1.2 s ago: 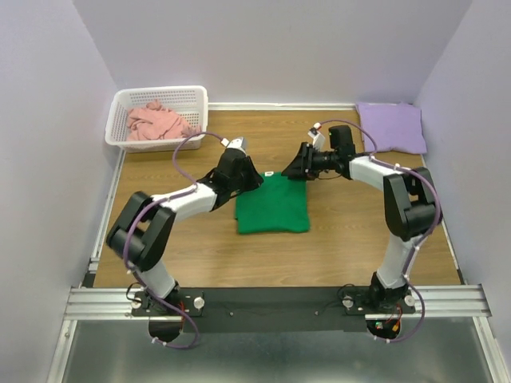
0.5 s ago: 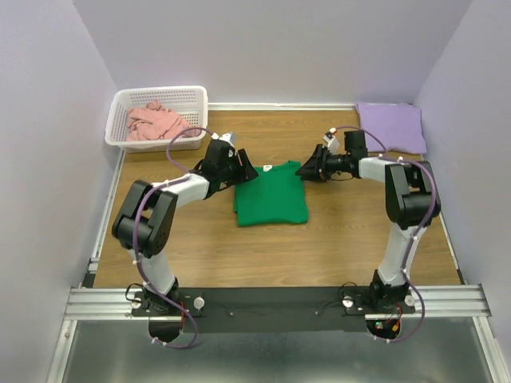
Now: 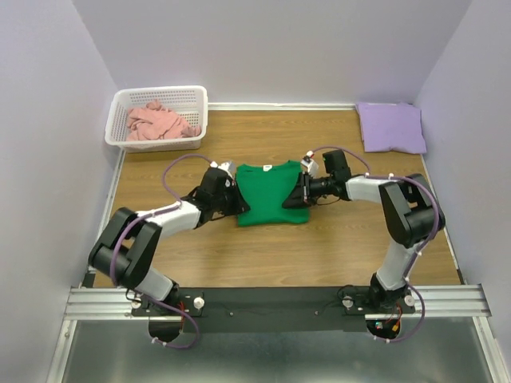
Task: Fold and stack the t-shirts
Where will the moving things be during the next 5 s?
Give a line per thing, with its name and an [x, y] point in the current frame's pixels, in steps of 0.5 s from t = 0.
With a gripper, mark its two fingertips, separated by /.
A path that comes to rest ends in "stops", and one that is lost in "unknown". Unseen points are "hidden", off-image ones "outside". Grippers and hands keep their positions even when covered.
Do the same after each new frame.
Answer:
robot's left gripper: [247, 209]/[249, 209] [240, 216]/[241, 216] [237, 215]/[238, 215] [246, 172]/[248, 172] [242, 179]/[242, 179] [230, 175]/[238, 171] [258, 185]/[277, 187] [309, 208]/[324, 217] [303, 212]/[315, 220] [304, 215]/[304, 215] [302, 207]/[302, 207]
robot's right gripper: [282, 205]/[284, 206] [288, 209]/[289, 210] [262, 221]/[263, 222] [262, 221]/[262, 221] [262, 220]/[262, 220] [262, 202]/[269, 204] [324, 176]/[346, 186] [341, 191]/[363, 204] [338, 199]/[360, 211] [329, 198]/[348, 210] [312, 189]/[321, 207]

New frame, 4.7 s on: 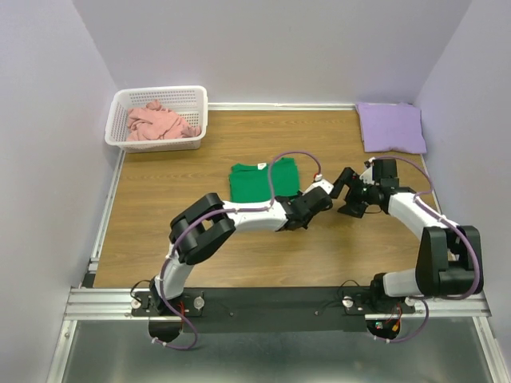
green t-shirt: [267, 191] [274, 197] [273, 198] [289, 174] [327, 140] [363, 127] [375, 125] [384, 124] [391, 125] stops
robot's left gripper: [300, 214]/[300, 214] [305, 207]/[305, 207] [304, 209]/[307, 210] [264, 182]/[290, 187] [201, 185]/[226, 182] [199, 197]/[225, 193] [200, 196]/[226, 192] [200, 199]/[226, 195] [201, 201]/[226, 198] [201, 198]/[227, 195] [176, 178]/[205, 170]
robot's right gripper: [321, 195]/[337, 209] [301, 185]/[307, 203] [288, 197]/[288, 198] [299, 177]/[300, 177] [344, 129]/[344, 129] [377, 116]/[377, 116] [388, 112]/[389, 112] [400, 108]/[401, 108] [405, 123]/[407, 123] [410, 123]/[433, 125] [431, 89]/[463, 101]

